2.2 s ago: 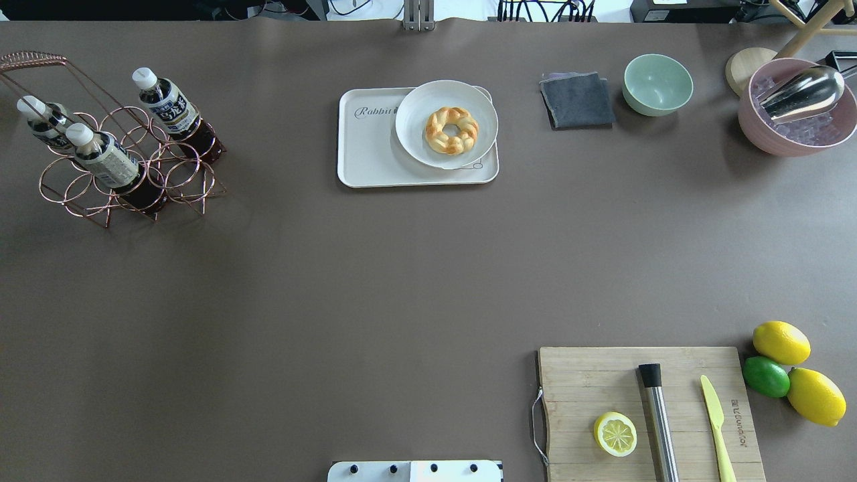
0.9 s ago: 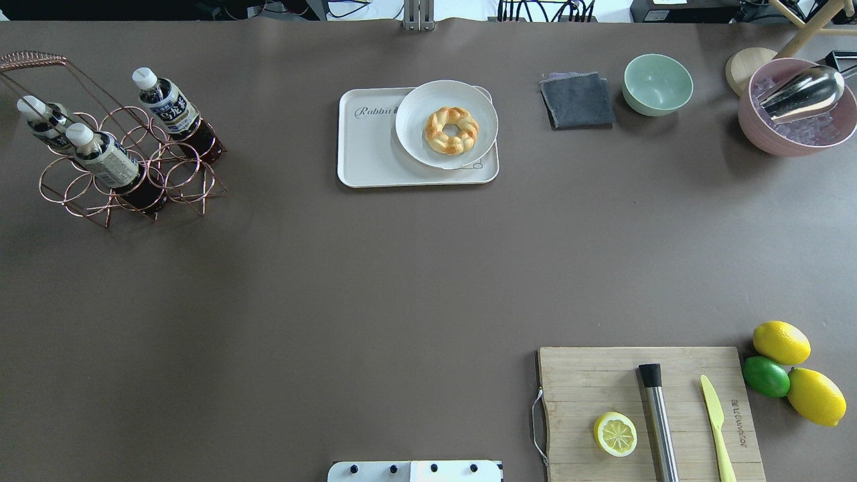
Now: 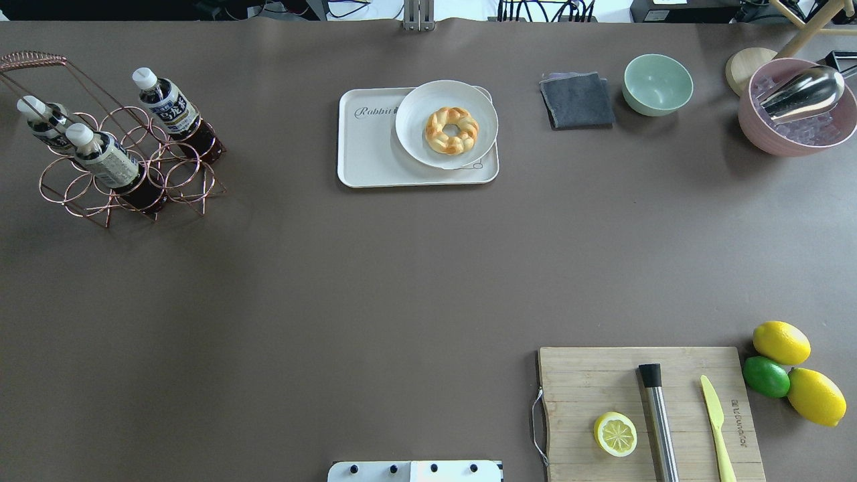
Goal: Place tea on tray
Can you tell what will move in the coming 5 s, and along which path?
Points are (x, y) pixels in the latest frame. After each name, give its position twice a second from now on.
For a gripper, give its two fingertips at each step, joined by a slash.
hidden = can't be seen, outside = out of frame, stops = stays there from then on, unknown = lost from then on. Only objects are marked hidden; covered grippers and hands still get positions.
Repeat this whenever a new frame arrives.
dark tea bottle with white cap: (118, 169) (118, 169) (118, 169) (118, 169) (118, 169) (118, 169) (118, 169) (118, 169) (118, 169) (108, 167) (82, 161)
robot's left gripper: outside outside outside/(33, 147) (51, 147)/(105, 155) (64, 148)/(115, 160) (56, 138)/(107, 149) (56, 126)/(104, 136) (66, 123)/(109, 131) (70, 127)/(100, 133) (73, 129)/(94, 133) (43, 100)/(63, 102)

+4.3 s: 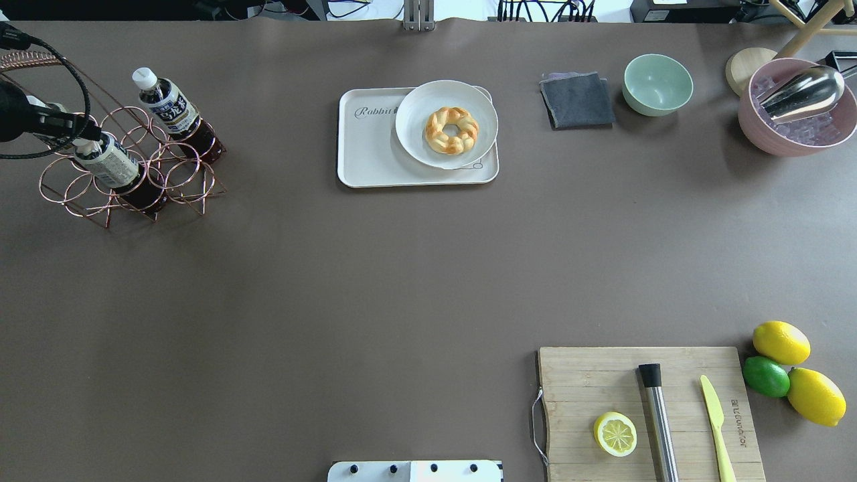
dark tea bottle with white cap: (118, 169) (92, 163) (65, 158) (40, 153) (43, 164) (187, 187) (295, 232) (369, 263) (408, 289) (414, 300) (414, 300)
robot's left gripper: (69, 129)/(97, 134) (66, 119)/(86, 122) outside/(18, 76) outside (46, 110)/(70, 109) (192, 151)/(219, 149) (318, 201)/(344, 199) (373, 235)/(398, 234) (392, 255)/(415, 255) stops

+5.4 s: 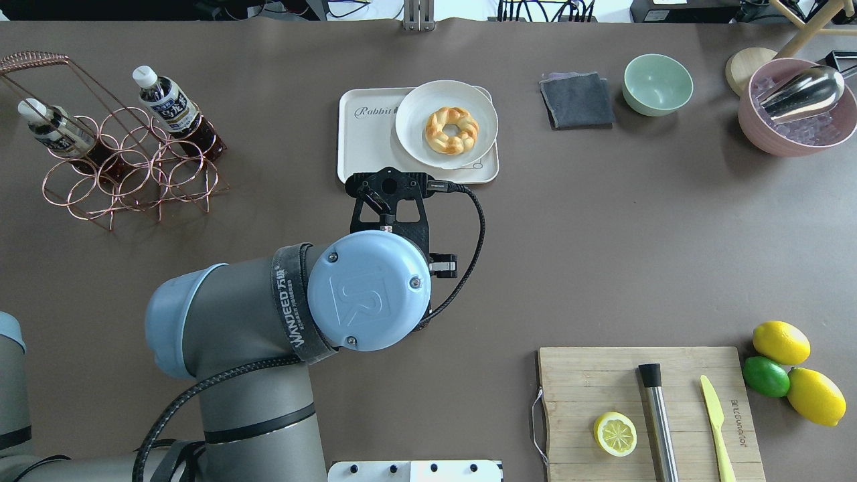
robot's left gripper: (382, 260)/(430, 260) (358, 239)/(425, 240) (246, 183)/(314, 188) (109, 146)/(175, 159) outside/(44, 135) outside outside outside outside outside outside
robot's right gripper: outside outside outside (702, 179)/(759, 185) (530, 230)/(593, 233) (413, 252)/(479, 252) (376, 267)/(437, 264) (385, 277)/(438, 273) (389, 285)/(436, 281) (399, 287)/(422, 285) (378, 223)/(401, 221)

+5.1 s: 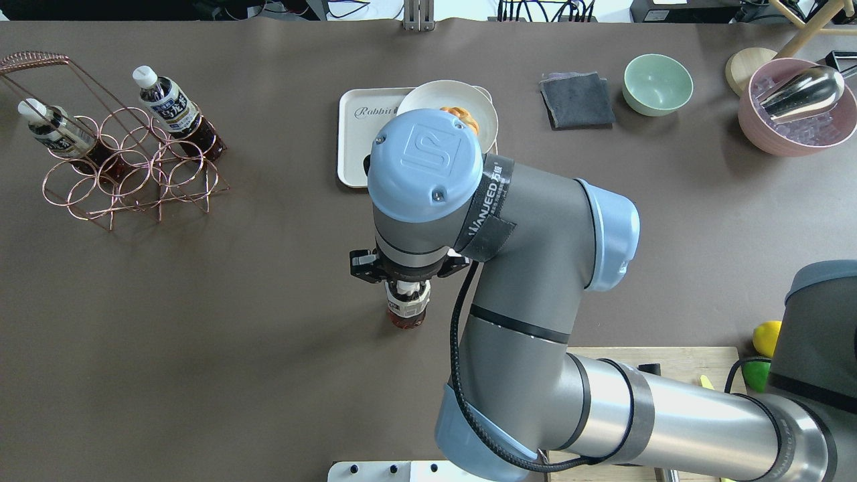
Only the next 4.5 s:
dark tea bottle with white cap: (407, 295) hidden hidden hidden (374, 107) stops
robot's right gripper: (369, 190)/(392, 189) (344, 89)/(366, 89) (348, 74)/(368, 74) (354, 78)/(373, 78) (339, 71)/(384, 71) (400, 36)/(455, 38) (599, 53)/(651, 53) (818, 113)/outside outside outside

